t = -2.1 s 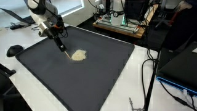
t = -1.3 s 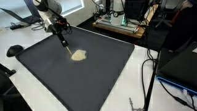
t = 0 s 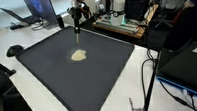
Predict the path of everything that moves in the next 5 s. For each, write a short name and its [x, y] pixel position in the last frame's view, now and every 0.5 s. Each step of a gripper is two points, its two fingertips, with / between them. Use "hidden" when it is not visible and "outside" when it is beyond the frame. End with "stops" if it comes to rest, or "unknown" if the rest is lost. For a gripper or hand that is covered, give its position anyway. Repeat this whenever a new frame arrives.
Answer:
thin wooden stick: [77, 37] [75, 35] [73, 33] [72, 32] [77, 34] [79, 41] [75, 48] [72, 53] [71, 56] [70, 56] [69, 55]
gripper: [78, 34]/[78, 34] [74, 28]/[74, 28] [73, 28]/[74, 28] [71, 27]/[72, 27] [75, 27]/[77, 28] [79, 36]/[81, 37] [74, 44]/[76, 44] [70, 49]/[72, 50] [70, 53]/[72, 53] stops

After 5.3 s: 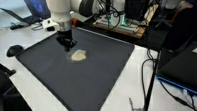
thin wooden stick: [68, 54] [70, 53] [72, 53] [74, 53] [74, 54] [74, 54] [74, 54] [74, 55] [74, 53] [75, 52] [77, 51]
gripper: [67, 50]/[69, 51] [69, 49]/[70, 49] [70, 49]/[72, 49] [72, 50]/[73, 50] [73, 51]/[74, 51] [73, 51]/[74, 51] [73, 51]/[74, 51] [72, 52]/[74, 52] [73, 50]/[74, 50] [72, 46]/[74, 47] [77, 46]/[78, 47]

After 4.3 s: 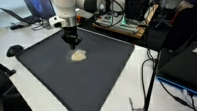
thin wooden stick: [74, 52] [76, 52] [78, 51] [80, 51] [86, 53] [88, 57] [86, 60] [83, 62] hidden hidden [64, 56]
gripper: [72, 48]/[74, 49] [74, 46]/[76, 47] [79, 46]/[81, 47] [81, 47]/[82, 48] [88, 50]/[89, 51] [91, 56]/[92, 56] [88, 59]/[89, 60] [86, 62]/[87, 63] [76, 62]/[78, 63] [67, 58]/[69, 58] [61, 53]/[63, 53]

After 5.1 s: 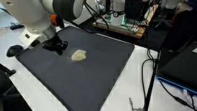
thin wooden stick: [64, 56] [67, 53] [68, 52] [67, 52] [67, 53] [68, 55] [67, 57] [66, 58] [65, 57] [67, 53] [73, 47]
gripper: [60, 52]/[62, 52] [63, 49]/[64, 49] [63, 49]/[65, 49] [63, 49]/[65, 48] [63, 50]/[64, 50] [64, 53]/[65, 52] [65, 55]/[66, 54] [63, 55]/[64, 55] [62, 55]/[63, 55] [64, 50]/[65, 49] [71, 44]/[72, 43]

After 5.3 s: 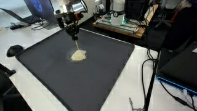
thin wooden stick: [77, 44] [81, 39] [82, 38] [82, 39] [79, 39] [78, 43] [78, 43] [82, 39] [84, 40] [85, 46] [83, 51]
gripper: [75, 41]/[76, 40] [80, 35]/[82, 35] [82, 33]/[83, 33] [82, 35]/[83, 35] [79, 35]/[81, 36] [78, 39]/[79, 40] [78, 40]/[80, 40] [83, 34]/[85, 34] [84, 32]/[86, 32] [83, 42]/[85, 42] [81, 47]/[83, 47]

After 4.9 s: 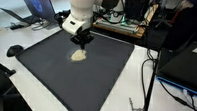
thin wooden stick: [83, 51] [82, 51] [83, 50] [85, 50] [84, 52] [83, 54] [81, 55] stops
gripper: [81, 47]/[83, 47] [81, 48]/[83, 48] [85, 47]/[86, 47] [85, 48]/[87, 47] [85, 49]/[86, 48] [84, 52]/[85, 51] [83, 53]/[84, 52] stops

